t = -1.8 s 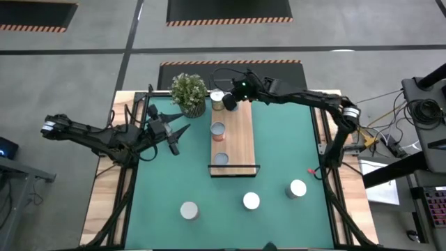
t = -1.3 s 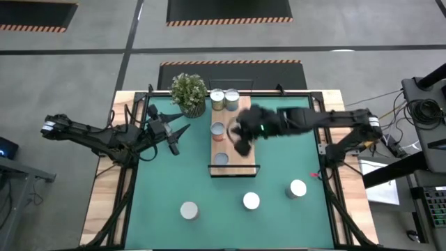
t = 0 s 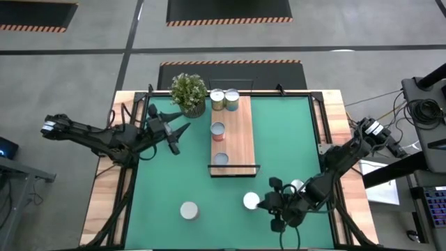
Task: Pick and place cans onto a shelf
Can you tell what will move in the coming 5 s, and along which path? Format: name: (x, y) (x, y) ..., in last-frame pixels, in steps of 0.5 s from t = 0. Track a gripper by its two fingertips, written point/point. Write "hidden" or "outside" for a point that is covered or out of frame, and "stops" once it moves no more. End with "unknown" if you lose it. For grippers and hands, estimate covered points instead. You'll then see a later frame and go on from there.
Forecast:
tall can with blue-green label: (251, 202) (251, 202) (251, 202) (249, 204) (247, 207) (243, 209) (233, 188) (231, 133) (242, 116) (248, 104) (248, 100)
robot's right gripper: (258, 207)/(258, 207) (256, 208)/(256, 200) (254, 213)/(255, 194) (253, 211)/(254, 193) (253, 210)/(254, 197) (246, 221)/(244, 205) (237, 196)/(233, 178) (235, 141)/(233, 125) (243, 120)/(242, 107) (250, 106)/(253, 95) (248, 103)/(252, 93)

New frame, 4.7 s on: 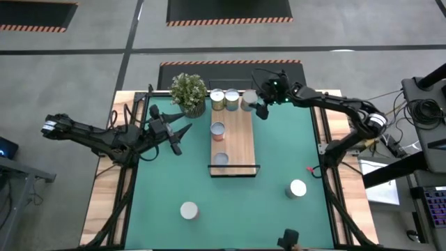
robot's right gripper: (249, 104)/(252, 93) (248, 102)/(252, 92) (248, 103)/(252, 93) (247, 103)/(252, 93) (248, 101)/(253, 90) (257, 103)/(262, 94) (258, 104)/(258, 104) (254, 98)/(254, 98) (257, 99)/(257, 99) (248, 121)/(248, 121) (248, 151)/(248, 151)

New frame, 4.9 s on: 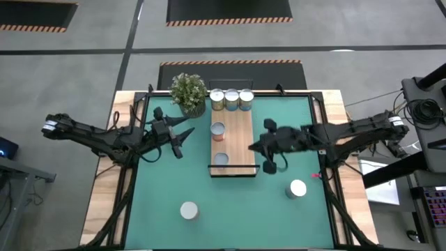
robot's left gripper: (190, 118)/(194, 127) (193, 121)/(197, 131) (193, 122)/(197, 131) (192, 124)/(196, 134) (183, 123)/(186, 133) (179, 123)/(182, 133) stops
robot's right gripper: (248, 147)/(248, 147) (245, 167)/(245, 167) (242, 145)/(243, 144) (230, 142)/(230, 142) (230, 147)/(230, 147) (230, 150)/(230, 150) (229, 153)/(230, 153) (229, 153)/(229, 153) (226, 157)/(226, 157) (227, 152)/(227, 152) (242, 133)/(242, 133)

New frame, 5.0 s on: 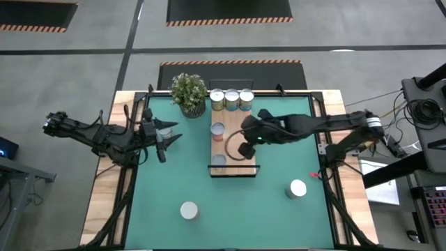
short silver can: (165, 131) (165, 131) hidden (165, 131) (165, 131) (165, 131) (165, 131) (167, 131) (184, 133) (217, 139) (226, 143)
robot's left gripper: (179, 124)/(182, 134) (177, 125)/(182, 132) (163, 128)/(169, 130) (157, 124)/(162, 125) (157, 125)/(168, 126) (158, 125)/(171, 127) (159, 128)/(171, 129) (160, 127)/(172, 129) (178, 122)/(189, 130) (219, 132)/(221, 147) (236, 134)/(237, 149)
robot's right gripper: (242, 133)/(242, 133) (244, 136)/(244, 136) (253, 132)/(253, 132) (252, 132)/(253, 132) (253, 132)/(253, 132) (253, 133)/(253, 133) (253, 133)/(253, 133) (253, 133)/(253, 133) (253, 133)/(253, 133) (253, 133)/(253, 133) (259, 132)/(259, 132)

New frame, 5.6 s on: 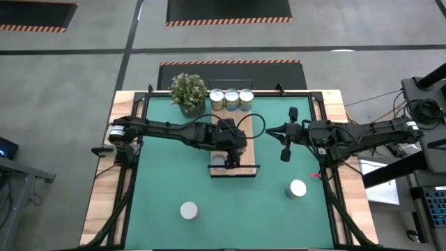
robot's left gripper: (240, 138)/(242, 152) (241, 144)/(242, 158) (239, 136)/(245, 148) (236, 141)/(243, 150) (235, 142)/(243, 152) (236, 142)/(244, 152) (236, 141)/(244, 153) (239, 141)/(242, 157) (230, 153)/(229, 171) (208, 137)/(210, 157) (203, 136)/(205, 156)
robot's right gripper: (265, 131)/(265, 131) (265, 131)/(265, 131) (265, 131)/(265, 131) (265, 131)/(265, 131) (265, 131)/(265, 131) (265, 131)/(265, 131) (265, 131)/(265, 131) (265, 132)/(265, 131) (261, 132)/(261, 132) (254, 134)/(254, 134) (247, 134)/(247, 133)

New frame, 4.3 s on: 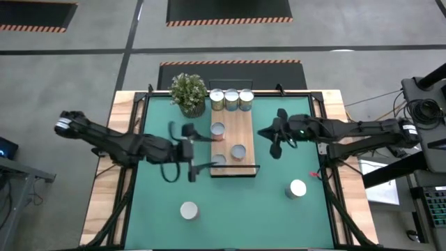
short silver can: (238, 153) (238, 153) (238, 153) (238, 153) (238, 157) (238, 161) stops
robot's left gripper: (217, 142)/(218, 162) (203, 136)/(205, 156) stops
robot's right gripper: (258, 132)/(258, 132) (252, 132)/(252, 132) (243, 135)/(243, 135) (237, 140)/(237, 140) (237, 146)/(237, 146) (237, 151)/(237, 151) (237, 153)/(237, 153) (237, 142)/(237, 142) (258, 156)/(258, 156) (293, 181)/(293, 181) (297, 185)/(297, 185)

